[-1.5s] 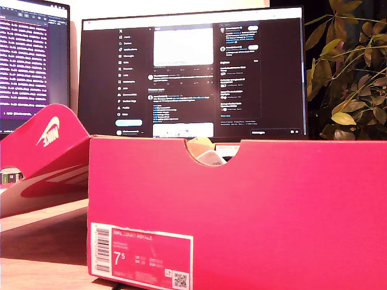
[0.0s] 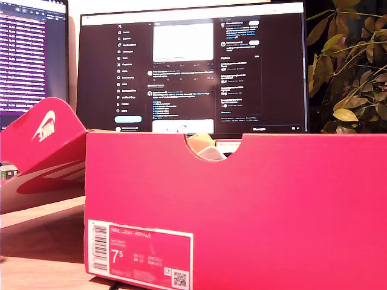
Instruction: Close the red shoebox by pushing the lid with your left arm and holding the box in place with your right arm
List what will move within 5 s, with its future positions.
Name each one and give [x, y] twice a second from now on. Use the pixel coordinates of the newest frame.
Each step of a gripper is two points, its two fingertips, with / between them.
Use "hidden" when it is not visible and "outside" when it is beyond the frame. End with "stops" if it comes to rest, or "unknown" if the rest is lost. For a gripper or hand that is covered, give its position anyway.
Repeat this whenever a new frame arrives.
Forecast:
red Nike shoebox: [223, 203] [223, 203] [223, 203] [222, 201] [221, 195] [219, 188] [207, 173] [221, 179] [221, 199] [221, 199] [225, 206]
left gripper: outside outside outside outside outside outside outside [195, 8]/[197, 2] [185, 23]/[188, 18] [178, 31]/[181, 25] [147, 36]/[150, 31]
right gripper: outside outside outside outside outside outside [354, 196]/[358, 190] [339, 182]/[342, 176] [323, 136]/[328, 139] [304, 118]/[308, 122] [314, 117]/[318, 121]

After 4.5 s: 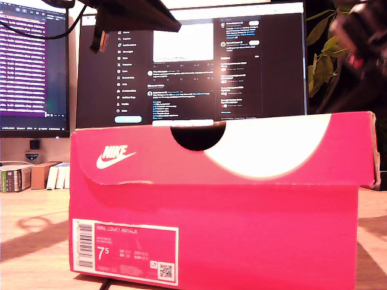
red Nike shoebox: [221, 199] [225, 206] [226, 208] stops
left gripper: [178, 31]/[181, 25] [147, 36]/[150, 31] [75, 27]/[77, 21] [29, 21]/[32, 16] outside outside outside outside outside outside outside
right gripper: [304, 118]/[308, 122] [314, 117]/[318, 121] outside outside outside outside outside outside outside outside outside

